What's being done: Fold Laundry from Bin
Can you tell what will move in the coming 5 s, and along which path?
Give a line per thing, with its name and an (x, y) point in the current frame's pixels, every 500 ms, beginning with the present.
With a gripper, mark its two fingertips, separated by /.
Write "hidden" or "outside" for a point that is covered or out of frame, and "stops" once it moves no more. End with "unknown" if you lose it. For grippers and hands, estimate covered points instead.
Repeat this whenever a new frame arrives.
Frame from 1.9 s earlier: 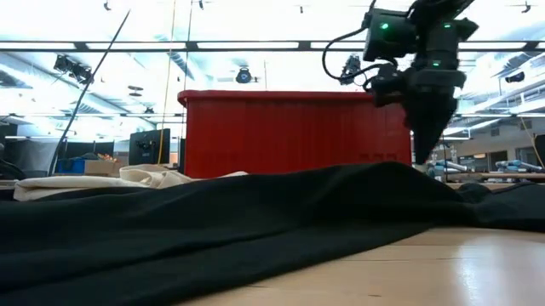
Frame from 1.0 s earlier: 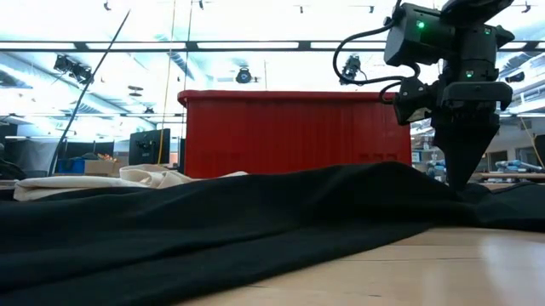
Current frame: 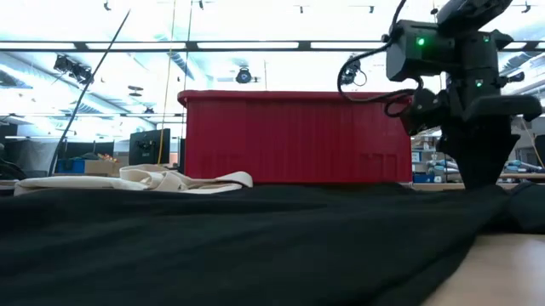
black garment: (250, 241) (250, 241) (250, 240) (246, 240) (237, 221) (247, 211) (247, 211) (247, 211) (247, 211) (247, 211) (244, 218)
robot's right gripper: (481, 200)/(476, 200) (479, 205)/(475, 205) (486, 205)/(481, 205) (487, 205)/(482, 205) (474, 203)/(470, 201) (453, 153)/(452, 156) outside outside outside outside outside

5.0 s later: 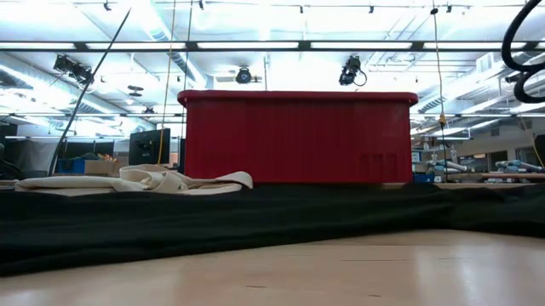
black garment: (244, 218) (244, 218) (244, 218) (244, 218) (244, 218) (245, 218) (249, 217) (253, 214) (245, 216) stops
robot's right gripper: outside outside outside outside outside outside (486, 142)/(486, 143) (415, 148)/(423, 156) (464, 164)/(467, 172) (404, 168)/(396, 168) (370, 185)/(362, 179)

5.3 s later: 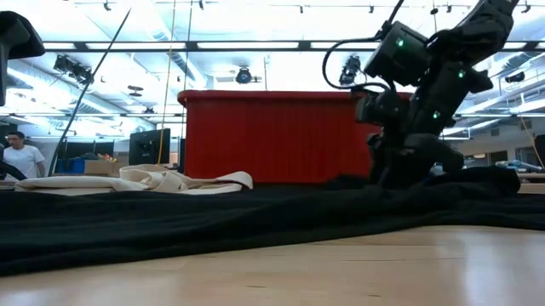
robot's left gripper: outside outside outside outside outside outside outside outside outside (41, 103)/(28, 84) (205, 111)/(210, 100)
robot's right gripper: (373, 206)/(365, 199) (373, 198)/(373, 198) (374, 192)/(371, 192) (365, 189)/(363, 189) (359, 201)/(360, 199) (369, 189)/(366, 187) (368, 200)/(366, 197) (366, 190)/(366, 190) (385, 188)/(385, 188) (386, 184)/(388, 188) (397, 189)/(397, 190)

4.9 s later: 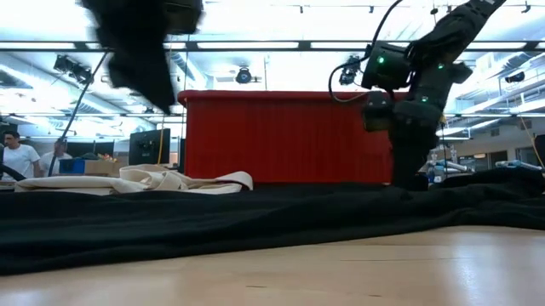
robot's left gripper: (180, 114)/(184, 103) (237, 115)/(243, 105) (246, 115)/(252, 105) (245, 116)/(251, 106) (242, 118)/(247, 109) (241, 118)/(247, 108) (242, 117)/(247, 107) (236, 121)/(241, 112) (265, 94)/(268, 81) (364, 37)/(368, 14) outside
robot's right gripper: (393, 188)/(394, 192) (400, 158)/(397, 157) (396, 186)/(389, 182) (398, 196)/(392, 191) (398, 193)/(397, 192) (388, 173)/(388, 173) (367, 168)/(369, 167) (393, 139)/(392, 148) outside outside/(543, 107) (517, 10)/(519, 39)

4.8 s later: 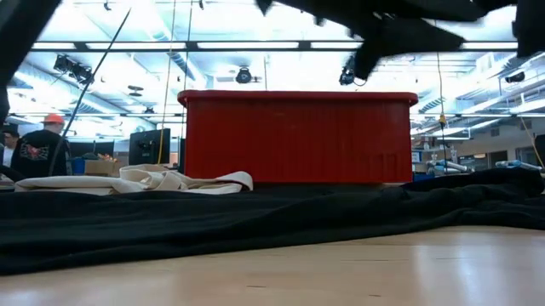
black garment: (246, 217) (246, 217) (246, 217) (281, 204) (307, 192) (285, 195) (271, 198) (256, 200) (258, 200) (262, 199) (266, 204)
robot's left gripper: (475, 43)/(493, 16) outside outside outside (456, 72)/(456, 72) (363, 131)/(364, 131) (354, 141)/(355, 141) (353, 141)/(354, 141) (354, 141)/(355, 141) (355, 141)/(356, 141) (371, 133)/(372, 132)
robot's right gripper: (523, 31)/(526, 56) outside/(483, 10) outside/(472, 2) outside/(479, 6) (518, 22)/(504, 48) (533, 65)/(515, 90) (502, 136)/(495, 146) (510, 180)/(497, 188) (516, 207)/(506, 212) outside (465, 117)/(464, 117)

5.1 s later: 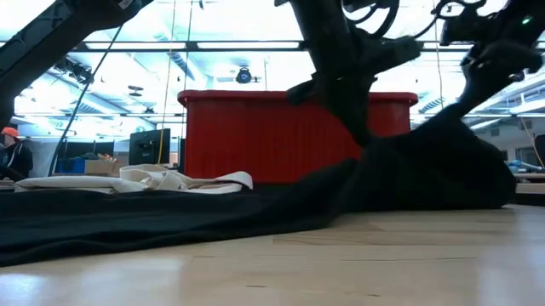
black garment: (267, 205) (256, 205) (243, 204) (237, 206) (235, 209) (233, 211) (218, 220) stops
robot's left gripper: (357, 136)/(358, 136) (329, 131)/(330, 131) (309, 137)/(310, 138) (317, 148)/(326, 149) (299, 162)/(311, 166) (357, 166)/(370, 167) (402, 211)/(419, 211) (355, 155)/(364, 150) (269, 179)/(267, 178) (183, 212)/(183, 211) (182, 206)/(187, 201)
robot's right gripper: (455, 117)/(455, 117) (421, 112)/(421, 112) (381, 139)/(381, 139) (400, 172)/(403, 169) (420, 153)/(425, 155) (427, 166)/(431, 170) (437, 191)/(442, 188) (426, 165)/(433, 163) (418, 157)/(423, 162) (403, 180)/(408, 183) (422, 202)/(429, 202)

